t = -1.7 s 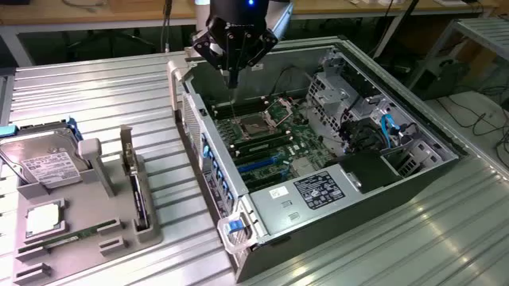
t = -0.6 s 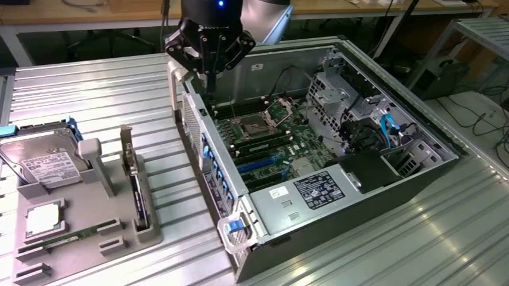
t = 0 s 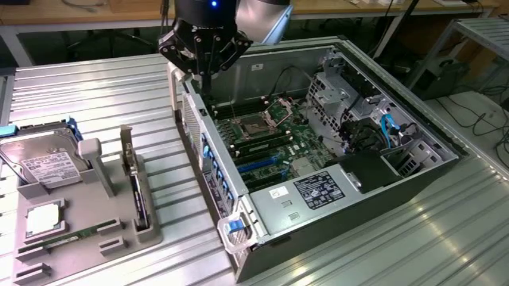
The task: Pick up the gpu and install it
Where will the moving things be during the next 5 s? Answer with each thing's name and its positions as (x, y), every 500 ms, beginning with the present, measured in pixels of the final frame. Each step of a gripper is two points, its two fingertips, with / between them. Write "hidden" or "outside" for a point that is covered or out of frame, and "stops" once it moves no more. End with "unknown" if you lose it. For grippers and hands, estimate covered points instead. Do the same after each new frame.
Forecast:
gripper: (204, 90)/(204, 90) (200, 91)/(200, 91) (196, 92)/(195, 92) (191, 93)/(191, 93) (188, 93)/(187, 93) (184, 94)/(183, 94) (180, 95)/(179, 95) (175, 96)/(175, 96) (171, 96)/(171, 97) (166, 97)/(166, 97) (161, 98)/(161, 98)

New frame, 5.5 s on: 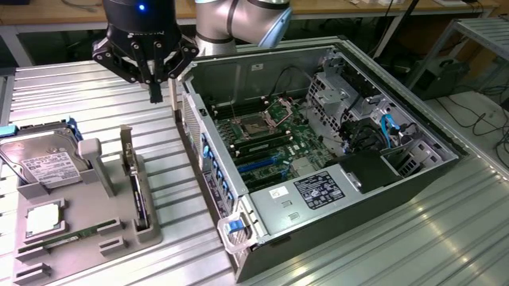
gripper: (157, 99)/(156, 99) (151, 100)/(151, 100) (146, 101)/(145, 101) (141, 103)/(140, 103) (136, 104)/(136, 104) (132, 106)/(131, 106) (126, 108)/(125, 108) (118, 110)/(118, 110) (113, 111)/(113, 111) (108, 113)/(108, 113) (107, 113)/(107, 113)

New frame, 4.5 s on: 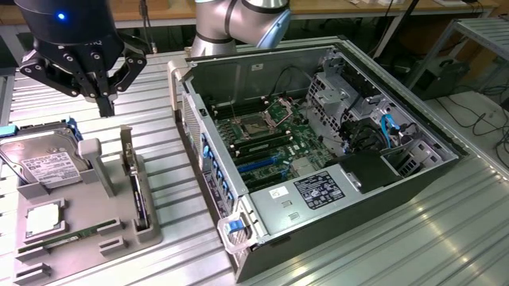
gripper: (108, 113)/(108, 113) (107, 113)/(107, 113) (107, 113)/(107, 113) (107, 113)/(107, 113) (111, 113)/(103, 114) (120, 111)/(92, 114) (126, 109)/(86, 114) (126, 110)/(86, 116) (127, 114)/(86, 121) (129, 124)/(88, 131) (130, 127)/(89, 134)

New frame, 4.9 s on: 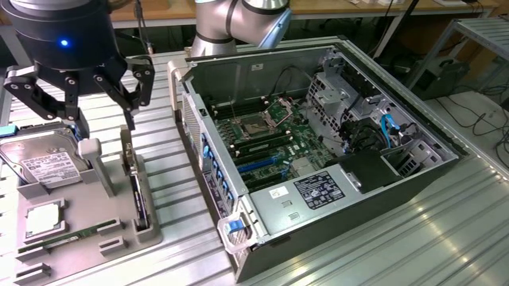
gripper: (130, 127)/(89, 134) (130, 129)/(90, 136) (131, 131)/(90, 138) (131, 132)/(91, 140) (132, 134)/(91, 142) (132, 136)/(92, 144) (133, 137)/(93, 145) (133, 139)/(93, 147) (134, 140)/(95, 148) stops

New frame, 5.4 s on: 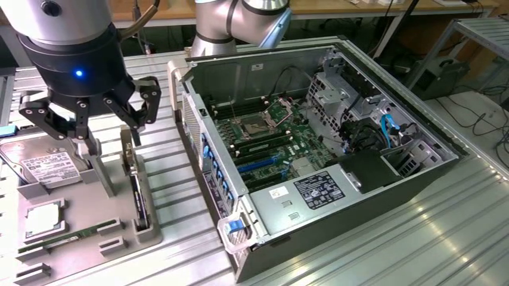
gripper: (136, 142)/(97, 150) (136, 143)/(97, 151) (136, 144)/(98, 152) (137, 145)/(98, 153) (137, 146)/(99, 154) (137, 147)/(99, 156) (138, 149)/(100, 157) (138, 149)/(100, 158) (138, 151)/(101, 159) stops

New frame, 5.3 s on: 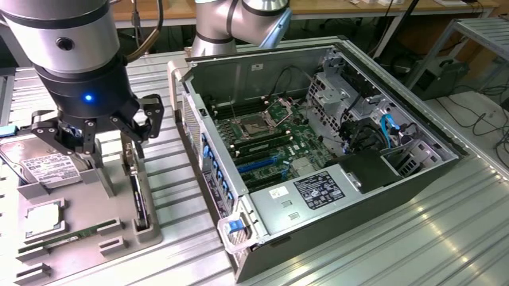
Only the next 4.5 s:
gripper: (139, 155)/(102, 163) (140, 157)/(103, 165) (140, 159)/(103, 167) (141, 161)/(104, 170) (142, 164)/(105, 173) (142, 166)/(106, 175) (143, 169)/(107, 178) (144, 172)/(107, 181) stops

